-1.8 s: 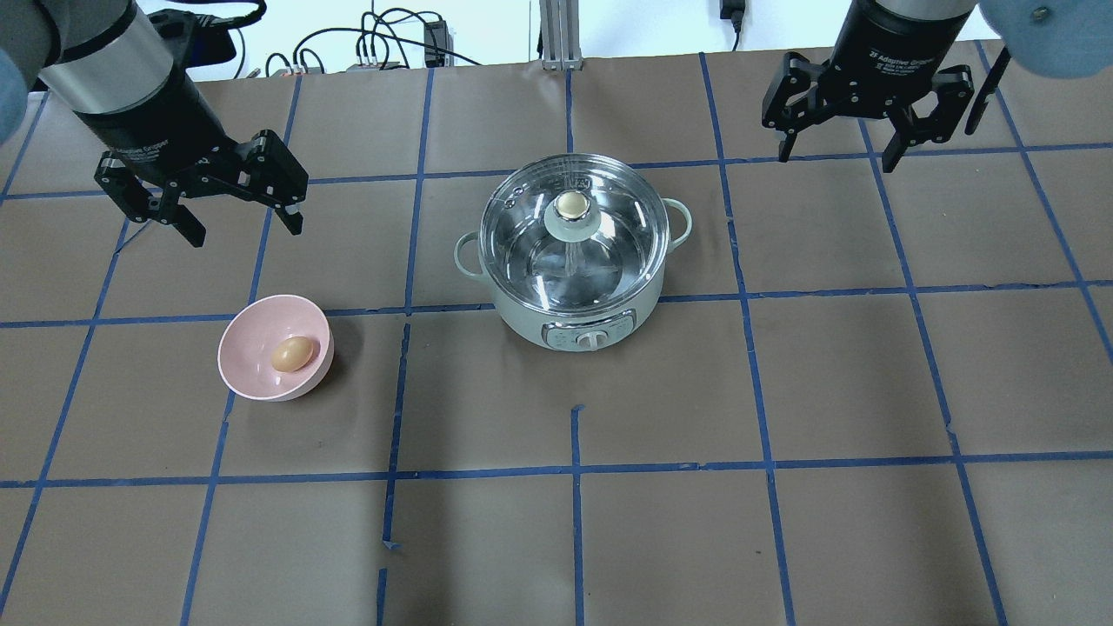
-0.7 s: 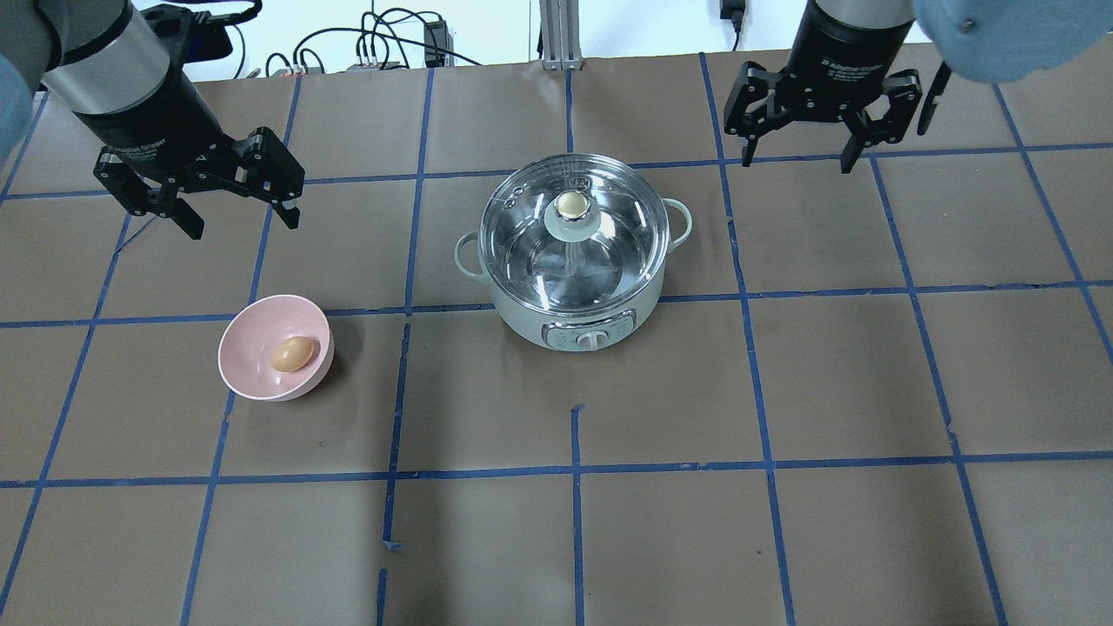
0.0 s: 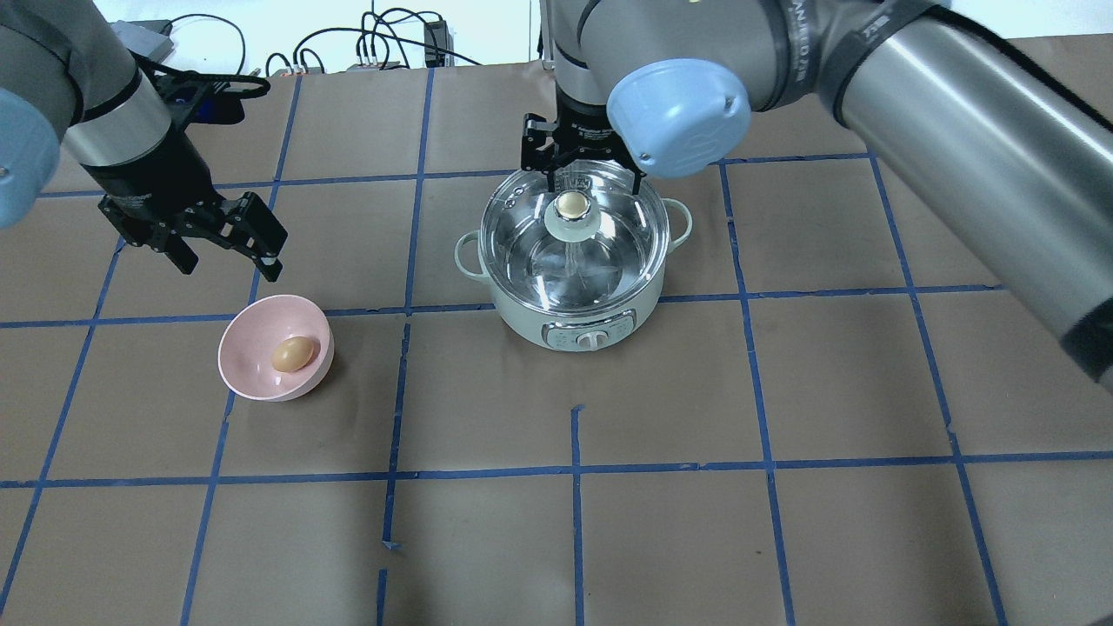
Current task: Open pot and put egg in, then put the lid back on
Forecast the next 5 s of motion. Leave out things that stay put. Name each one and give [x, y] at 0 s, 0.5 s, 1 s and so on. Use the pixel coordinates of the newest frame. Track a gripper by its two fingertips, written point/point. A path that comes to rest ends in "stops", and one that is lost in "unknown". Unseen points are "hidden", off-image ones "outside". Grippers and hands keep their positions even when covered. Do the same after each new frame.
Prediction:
glass pot lid: [572, 233] [572, 233] [572, 233] [572, 233] [572, 233] [572, 232] [583, 218] [651, 199] [746, 188] [828, 182] [832, 186]
robot's left gripper: [197, 268]/[274, 274] [201, 279]/[271, 287] [229, 311]/[294, 320] [244, 321]/[306, 331] [240, 338]/[299, 349] [241, 346]/[299, 356] [246, 354]/[303, 364] [249, 351]/[306, 361] [253, 348]/[307, 359] [257, 350]/[308, 360] [264, 353]/[307, 361]
robot's right gripper: [556, 185]/[631, 188] [538, 210]/[611, 209] [538, 216]/[608, 215] [535, 211]/[603, 210] [536, 211]/[601, 211] [550, 215]/[587, 215] [556, 195]/[596, 195] [618, 163]/[664, 165] [760, 153]/[810, 154] [807, 149]/[857, 151] [808, 154]/[859, 155]

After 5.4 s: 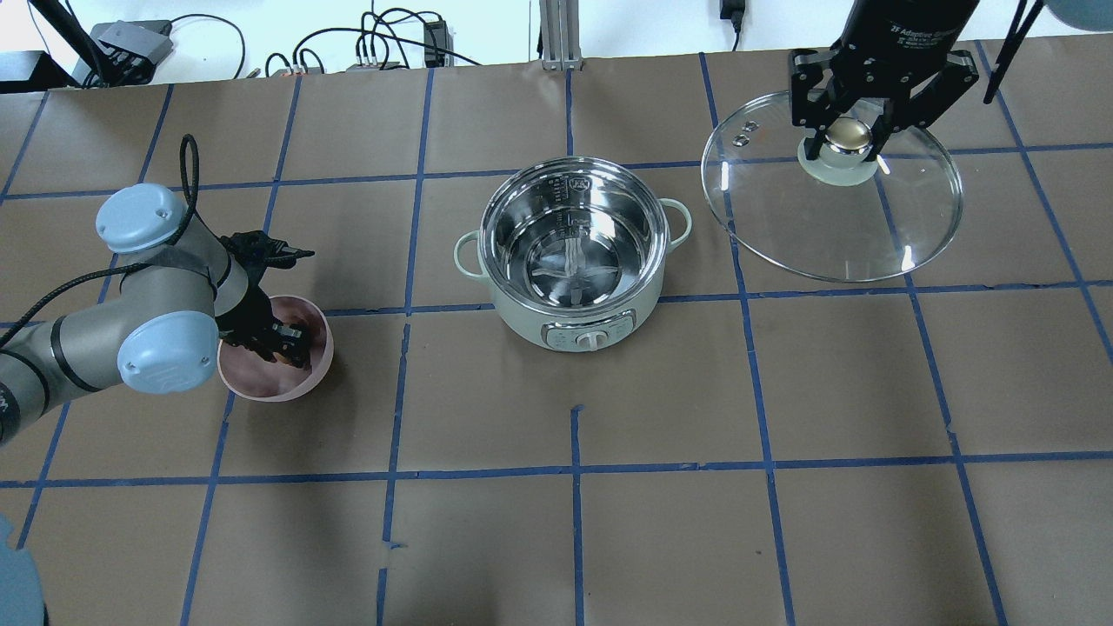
brown egg: [282, 349] [280, 347] [279, 344] [276, 339] [273, 332] [271, 330] [271, 295] [323, 242] [417, 217] [492, 222] [506, 245]
robot's left gripper: [273, 355]/[301, 361] [274, 355]/[301, 360] [273, 354]/[301, 359] [268, 342]/[295, 347] [263, 334]/[291, 340] [258, 333]/[287, 339] [253, 304]/[284, 309] [313, 235]/[348, 238] [424, 213]/[459, 215] [478, 225]/[511, 227] [506, 235]/[539, 238]

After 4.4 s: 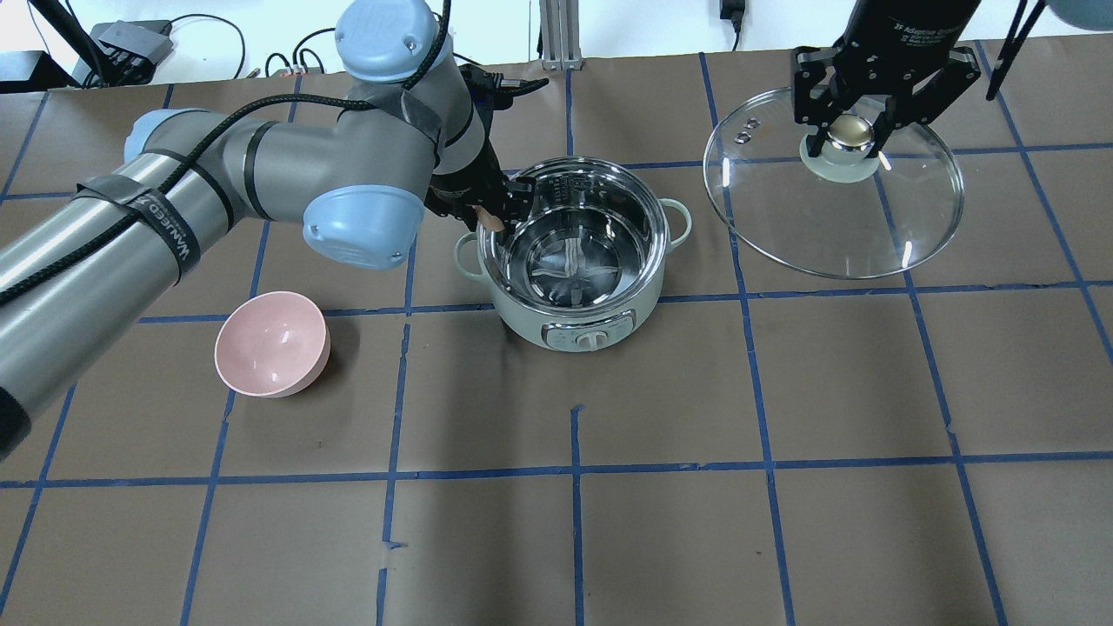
glass pot lid: [835, 183] [834, 183] [833, 183] [832, 183] [787, 184] [697, 189] [600, 202] [575, 217] [562, 228] [566, 231] [571, 233]
brown egg: [490, 219] [504, 242] [518, 265] [525, 277] stops
robot's left gripper: [475, 223]/[509, 225] [503, 234]/[536, 237] [507, 236]/[549, 240] [476, 212]/[545, 217] [346, 198]/[422, 195] [241, 219]/[327, 216] [159, 234]/[254, 227] [194, 232]/[289, 220] [199, 227]/[297, 217] [206, 211]/[301, 202] [218, 208]/[310, 199]
robot's right gripper: [811, 151]/[862, 152] [810, 150]/[861, 151] [810, 151]/[861, 152] [809, 152]/[860, 153] [799, 152]/[849, 153] [676, 160]/[723, 160] [566, 175]/[608, 177] [555, 191]/[595, 193] [539, 209]/[577, 209] [547, 207]/[586, 206] [550, 215]/[588, 215]

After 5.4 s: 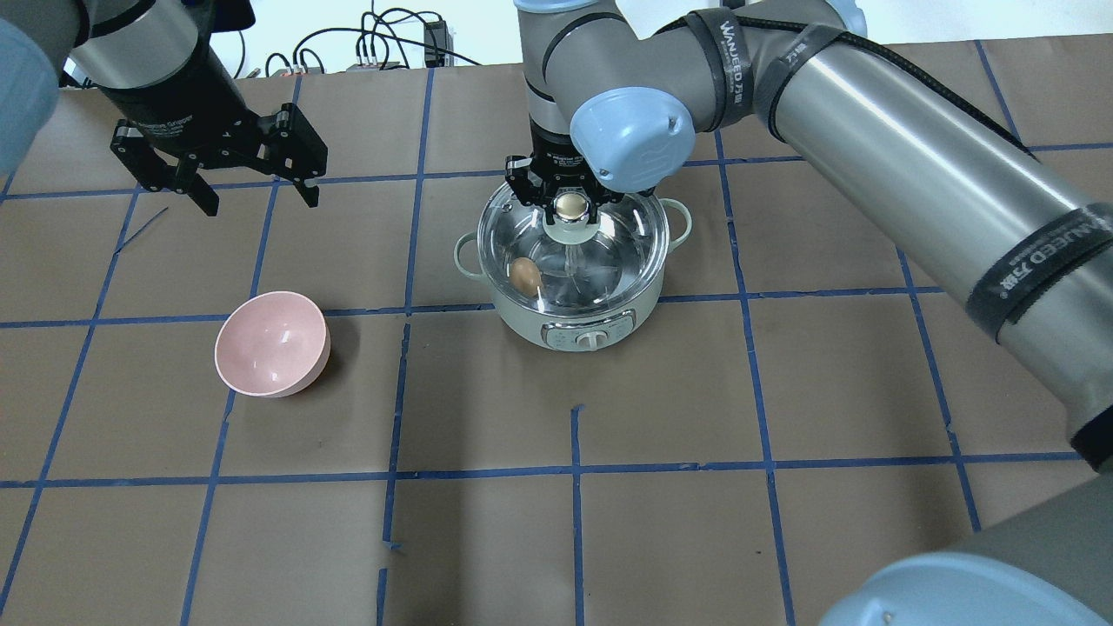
robot's right gripper: [551, 218]/[589, 217] [551, 218]/[588, 218] [549, 215]/[587, 214] [550, 215]/[587, 214] [545, 218]/[594, 215] [549, 195]/[626, 194] [660, 182]/[753, 182] [730, 190]/[827, 189] stops

